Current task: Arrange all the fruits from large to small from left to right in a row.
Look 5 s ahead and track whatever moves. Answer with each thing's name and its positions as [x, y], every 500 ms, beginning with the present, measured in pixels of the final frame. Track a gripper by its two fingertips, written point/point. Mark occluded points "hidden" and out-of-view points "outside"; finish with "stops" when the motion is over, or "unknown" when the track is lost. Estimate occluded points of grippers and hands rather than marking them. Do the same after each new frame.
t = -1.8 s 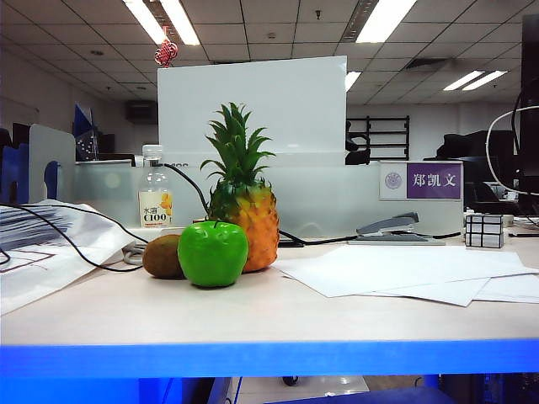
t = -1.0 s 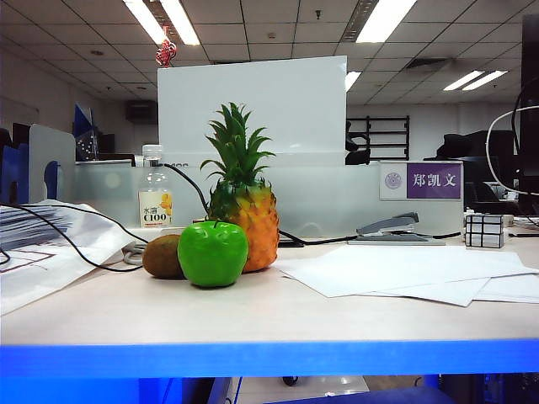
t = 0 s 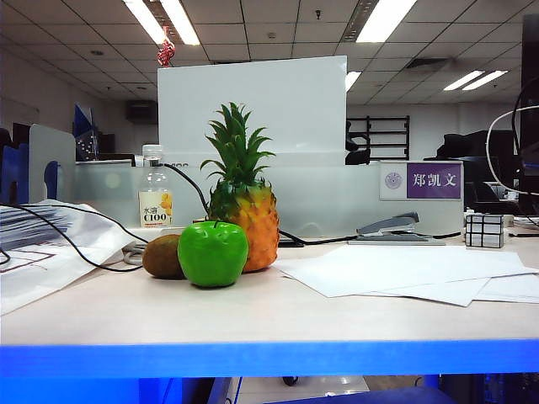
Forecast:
pineapple: [242, 195] [242, 195] [242, 195] [242, 195] [242, 195] [242, 195] [242, 195] [242, 195] [250, 192] [357, 151] [392, 141]
robot's left gripper: outside outside outside [137, 100]/[146, 95] [176, 126]/[212, 109] [181, 120]/[220, 110] [216, 140]/[250, 128] [229, 145]/[264, 135] [247, 135]/[249, 134] [327, 51]/[329, 50] [426, 53]/[428, 50]
robot's right gripper: outside [536, 105]/[536, 105] [537, 63]/[537, 63] [537, 33]/[537, 33] outside outside outside outside outside outside outside

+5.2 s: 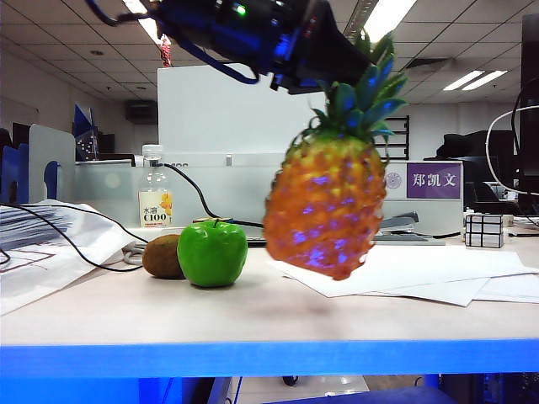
pineapple: [333, 168] [291, 72] [279, 172] [299, 198] [300, 201] stops
green apple: [213, 253] [213, 253] [213, 253] [213, 253] [213, 253] [213, 253] [213, 253] [213, 253] [213, 253] [213, 253] [227, 254]
robot's left gripper: [384, 80]/[386, 78] outside [274, 55]/[277, 53] [292, 91]/[296, 89] [281, 98]/[307, 84] [246, 21]/outside [162, 150]/[200, 138] [171, 208]/[204, 205] [174, 220]/[207, 218] [178, 216]/[210, 212] [225, 228]/[259, 229]

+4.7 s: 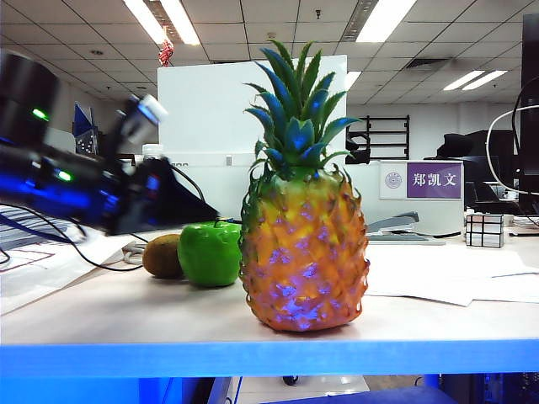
green apple: [213, 253] [238, 255] [249, 255] [251, 255] hidden [339, 22] hidden hidden hidden [509, 157] [474, 194]
robot's left gripper: [186, 224]/[218, 220] [226, 237]/[261, 243] [228, 247]/[263, 254] [238, 243]/[265, 247] [259, 156]/[287, 152] outside outside outside outside [456, 147]/[530, 134] [441, 193]/[518, 180]

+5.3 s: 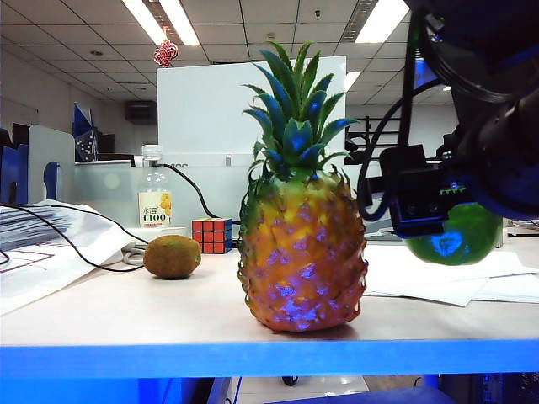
green apple: [453, 222] [472, 219] [473, 246] [461, 274] [455, 272] [475, 281] [481, 280] stops
robot's left gripper: [421, 212]/[496, 202] [437, 221]/[516, 217] [445, 222]/[530, 220] [420, 266]/[500, 256] [423, 268]/[499, 255] [428, 268]/[529, 250] [454, 223]/outside [504, 110]/outside outside [221, 28]/outside [185, 103]/[218, 90]

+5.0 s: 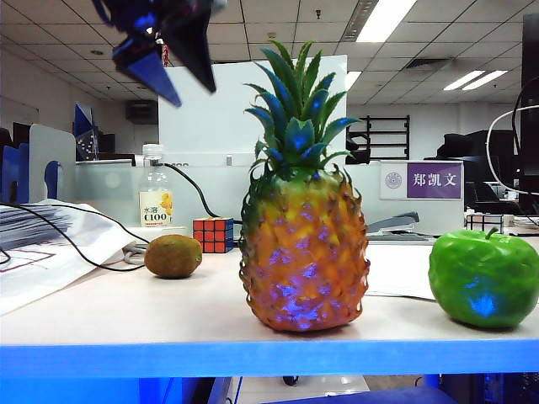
brown kiwi: [172, 257] [172, 257] [173, 256] [180, 254] [192, 256] [197, 234] [226, 141] hidden hidden [537, 126] hidden
robot's left gripper: [183, 108]/[216, 96] [170, 185]/[200, 187] [153, 227]/[183, 233] [156, 252]/[189, 254] [167, 254]/[200, 255] [184, 262]/[203, 261] [213, 173]/[231, 170] outside outside outside outside

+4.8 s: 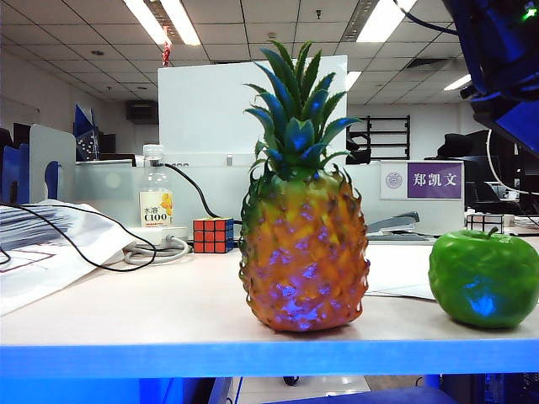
robot's left gripper: outside outside outside outside outside outside outside outside outside [504, 69]/outside outside

